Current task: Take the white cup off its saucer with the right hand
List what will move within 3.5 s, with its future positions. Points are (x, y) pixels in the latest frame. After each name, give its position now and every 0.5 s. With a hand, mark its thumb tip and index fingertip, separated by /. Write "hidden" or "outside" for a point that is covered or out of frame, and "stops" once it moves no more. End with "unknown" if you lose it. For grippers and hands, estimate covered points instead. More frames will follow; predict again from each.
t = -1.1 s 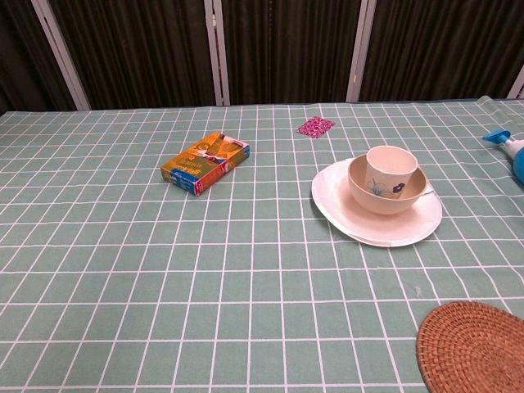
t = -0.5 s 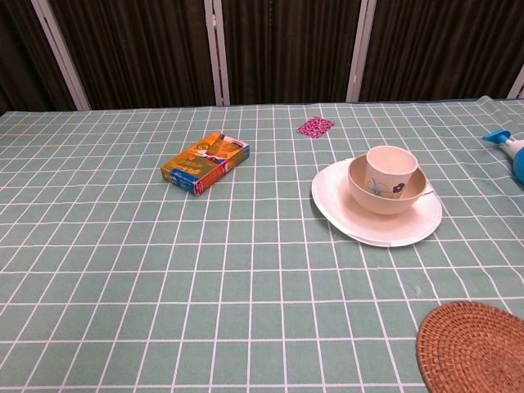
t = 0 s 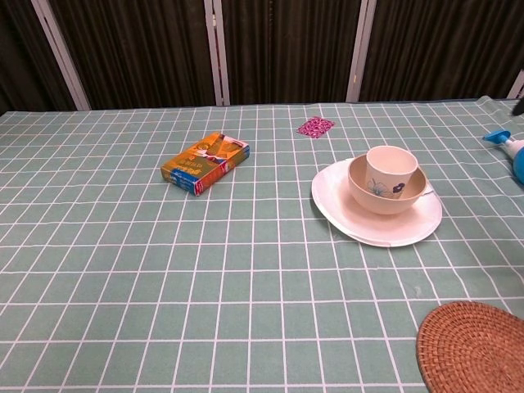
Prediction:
white cup with flower pattern: (389, 175) (389, 175) (389, 175) (389, 174) (387, 161) (488, 159) (512, 199) (513, 223)
right robot hand: outside (414, 183)/(406, 160) (409, 183)/(404, 165) (400, 181)/(399, 171) (400, 164)/(398, 151) outside outside outside

